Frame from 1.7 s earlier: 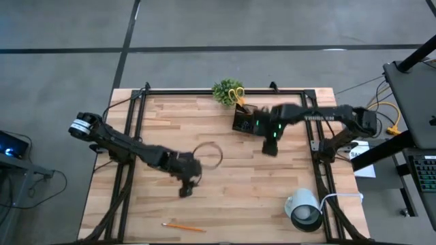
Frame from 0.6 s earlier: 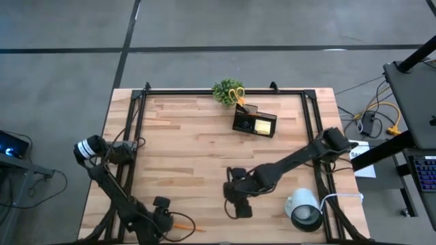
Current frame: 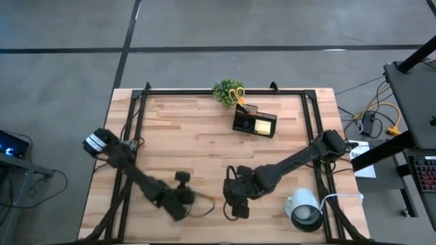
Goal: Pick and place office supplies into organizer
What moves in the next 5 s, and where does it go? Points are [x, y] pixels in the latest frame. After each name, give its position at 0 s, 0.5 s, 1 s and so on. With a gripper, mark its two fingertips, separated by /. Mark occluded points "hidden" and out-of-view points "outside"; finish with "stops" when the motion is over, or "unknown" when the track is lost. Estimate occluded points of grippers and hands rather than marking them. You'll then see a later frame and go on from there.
orange pencil: [198, 194] [201, 190] [205, 185] [209, 181] [208, 179] [204, 180] [204, 180] [220, 147] [235, 113] hidden hidden
robot's left gripper: [191, 192]/[191, 193] [198, 176]/[198, 176] [192, 172]/[192, 178] [182, 174]/[183, 182] [182, 175]/[182, 182] [181, 175]/[181, 182] [187, 177]/[187, 182] [187, 162]/[187, 162] [215, 96]/[214, 96] [221, 83]/[221, 83] [230, 97]/[230, 97]
robot's right gripper: [234, 200]/[235, 191] [239, 195]/[240, 189] [229, 186]/[229, 180] [225, 185]/[225, 181] [225, 180]/[225, 180] [221, 181]/[221, 181] [221, 181]/[221, 181] [235, 176]/[235, 174] [267, 154]/[268, 151] stops

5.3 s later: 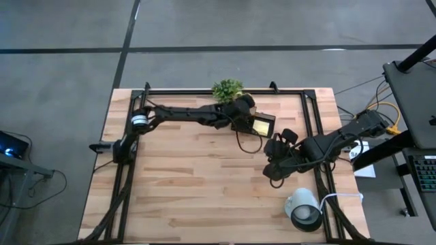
robot's left gripper: [241, 98]/[238, 100] [225, 136]/[222, 145] [204, 130]/[204, 138] [182, 133]/[180, 140] [172, 135]/[170, 141] [174, 138]/[172, 143] [164, 134]/[161, 139] [150, 128]/[146, 134] stops
robot's right gripper: [267, 153]/[268, 150] [262, 155]/[263, 151] [290, 130]/[290, 130] [302, 124]/[302, 123] [295, 132]/[295, 131] [283, 140]/[283, 139] [278, 143]/[277, 142] [277, 143]/[277, 142] [278, 141]/[277, 140] [277, 135]/[277, 135] [277, 151]/[277, 150]

